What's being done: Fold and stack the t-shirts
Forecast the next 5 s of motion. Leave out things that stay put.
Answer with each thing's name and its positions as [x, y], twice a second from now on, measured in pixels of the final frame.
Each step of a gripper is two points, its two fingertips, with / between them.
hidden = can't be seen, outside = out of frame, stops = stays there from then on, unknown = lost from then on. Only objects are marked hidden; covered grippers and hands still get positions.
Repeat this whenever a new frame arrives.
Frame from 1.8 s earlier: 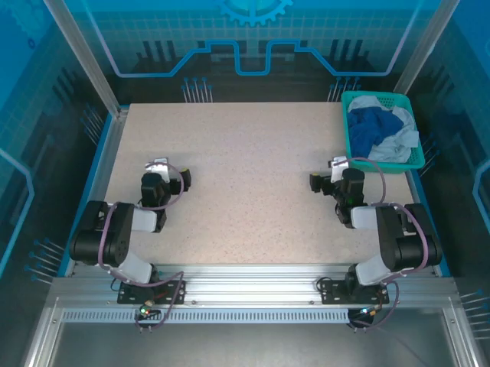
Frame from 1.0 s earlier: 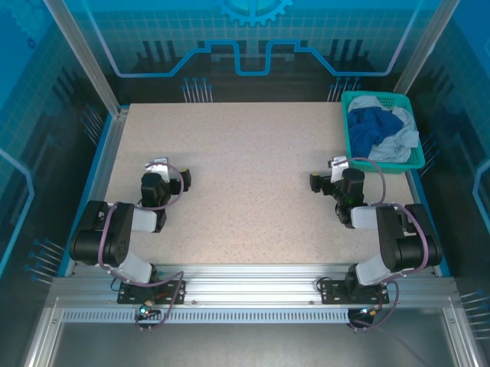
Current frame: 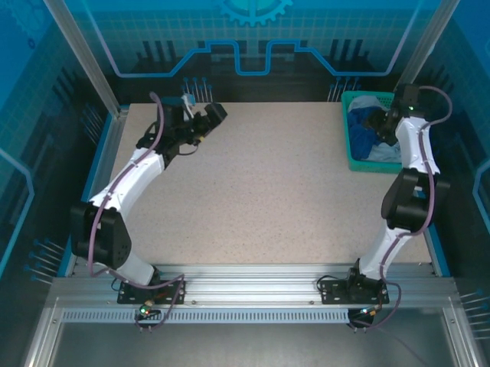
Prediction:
blue t-shirt with panda print: [371, 130] [368, 128] [359, 116] [281, 132] [244, 176] [245, 185] [242, 180] [239, 174] [234, 166] [221, 152] [216, 152]
robot's left gripper: [208, 128]/[224, 113] [220, 142]/[234, 128] [215, 144]/[228, 132] [190, 140]/[207, 128] [198, 181]/[211, 169] [210, 207]/[222, 191] [217, 201]/[219, 197] [198, 182]/[199, 182] [181, 131]/[181, 130] [174, 118]/[175, 117] [154, 64]/[155, 64]
robot's right gripper: [367, 126]/[382, 137] [366, 137]/[367, 138] [364, 99]/[364, 99] [280, 70]/[280, 70] [273, 194]/[273, 194] [277, 183]/[291, 187] [232, 166]/[243, 165] [248, 155]/[248, 155] [287, 145]/[287, 145] [284, 140]/[284, 140] [280, 132]/[280, 132]

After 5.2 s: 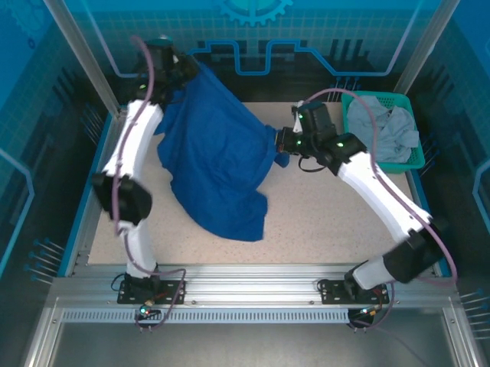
blue t-shirt with panda print: [217, 157] [234, 178] [232, 178] [224, 176] [222, 175] [222, 175] [222, 175] [222, 175] [223, 174] [225, 172] [234, 167]
robot's left gripper: [188, 66]/[190, 63] [199, 152]/[210, 143] [211, 222]/[220, 214] [173, 209]/[177, 204] [176, 200]/[185, 191] [187, 232]/[196, 223] [189, 240]/[199, 230] [193, 250]/[201, 237] [197, 243]/[197, 243] [154, 220]/[155, 219] [148, 159]/[148, 159]
robot's right gripper: [280, 140]/[280, 140] [298, 173]/[306, 176] [309, 184]/[318, 187] [313, 175]/[322, 179] [298, 180]/[306, 185] [295, 180]/[302, 185] [301, 183]/[301, 183] [300, 171]/[300, 171] [304, 170]/[304, 170] [330, 183]/[330, 183] [329, 172]/[329, 172]

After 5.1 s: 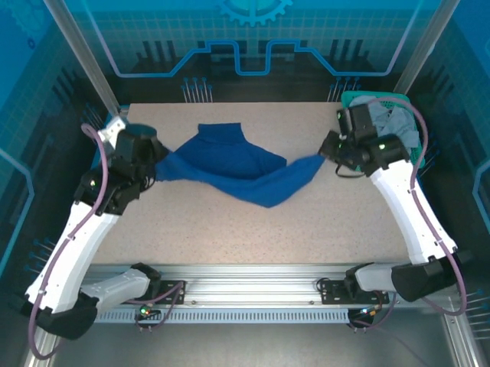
blue t-shirt with panda print: [236, 166] [234, 131] [214, 151] [227, 159] [234, 157] [242, 156] [247, 163] [253, 169] [256, 172] [253, 174] [242, 177]
robot's left gripper: [148, 143]/[148, 142] [104, 67]/[105, 66] [108, 25]/[108, 24] [127, 12]/[127, 11] [127, 69]/[127, 69] [186, 217]/[186, 217] [190, 210]/[191, 209] [184, 224]/[184, 224] [177, 195]/[183, 185] [200, 154]/[202, 150] [167, 181]/[168, 177]
robot's right gripper: [329, 151]/[329, 151] [359, 99]/[359, 99] [347, 78]/[347, 78] [327, 40]/[327, 40] [342, 71]/[342, 71] [334, 191]/[334, 191] [340, 201]/[340, 201] [349, 213]/[349, 213] [346, 209]/[355, 216] [308, 174]/[314, 177] [290, 172]/[297, 175]

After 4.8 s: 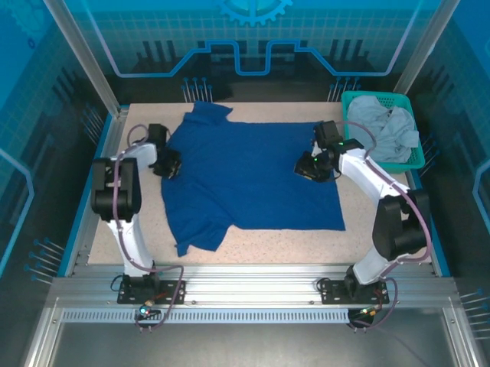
blue t-shirt with panda print: [246, 175] [237, 180] [237, 179] [236, 168] [236, 161] stops
robot's left gripper: [176, 172]/[178, 169] [165, 169]/[169, 162] [177, 176]/[180, 171] [185, 143]/[189, 137] [169, 167]/[175, 160] [191, 221]/[196, 216] [202, 229]/[214, 226] [210, 229]/[215, 228] [222, 226]/[222, 226] [214, 229]/[223, 226] [183, 252]/[191, 245]
robot's right gripper: [298, 173]/[304, 176] [285, 164]/[291, 166] [284, 169]/[289, 171] [285, 148]/[290, 151] [291, 148]/[296, 150] [267, 214]/[269, 214] [291, 196]/[296, 197] [295, 200]/[300, 202] [301, 198]/[306, 200] [313, 206]/[318, 208] [315, 211]/[320, 215]

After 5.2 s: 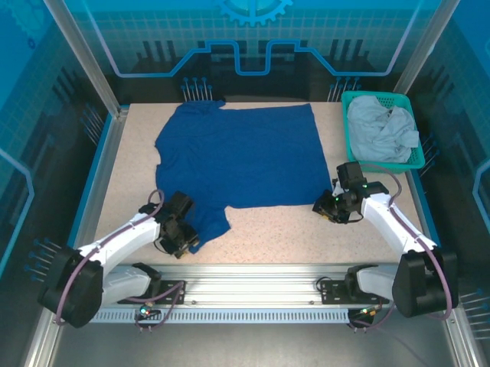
blue t-shirt with panda print: [236, 163] [235, 164] [235, 165] [234, 166] [234, 166] [234, 166] [234, 167] [235, 170] [240, 179] [242, 173] [241, 166]
robot's left gripper: [185, 253]/[193, 246] [185, 247]/[185, 247] [170, 247]/[170, 247] [167, 246]/[168, 246] [168, 241]/[169, 241] [169, 236]/[169, 236] [164, 221]/[164, 221] [164, 220]/[165, 220] [169, 214]/[170, 214] [181, 182]/[181, 182] [177, 166]/[177, 166]
robot's right gripper: [315, 212]/[320, 215] [317, 212]/[321, 215] [330, 207]/[338, 212] [328, 206]/[333, 210] [325, 207]/[332, 211] [326, 211]/[328, 212] [326, 202]/[326, 202] [331, 220]/[331, 220] [336, 233]/[336, 233] [331, 206]/[331, 206] [328, 188]/[328, 188]

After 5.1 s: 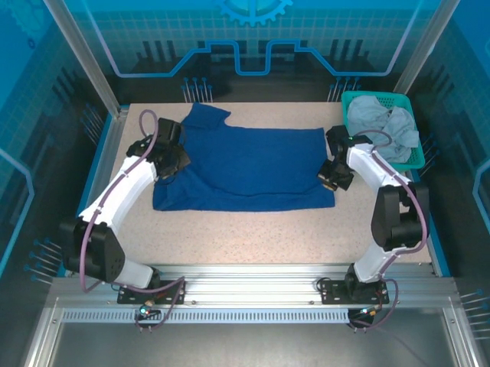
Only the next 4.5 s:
robot's left gripper: [177, 165]/[177, 165] [174, 159]/[174, 159] [173, 154]/[174, 154] [173, 147]/[173, 147] [167, 145]/[181, 139] [146, 199]/[156, 187] [153, 206]/[161, 196] [152, 210]/[161, 198] [156, 204]/[161, 197] [151, 198]/[151, 198]
robot's right gripper: [329, 187]/[329, 187] [328, 182]/[328, 182] [328, 178]/[328, 178] [328, 176]/[328, 176] [325, 173]/[330, 176] [325, 192]/[336, 199] [329, 200]/[340, 208] [328, 199]/[335, 204] [330, 198]/[330, 199] [331, 200]/[331, 200]

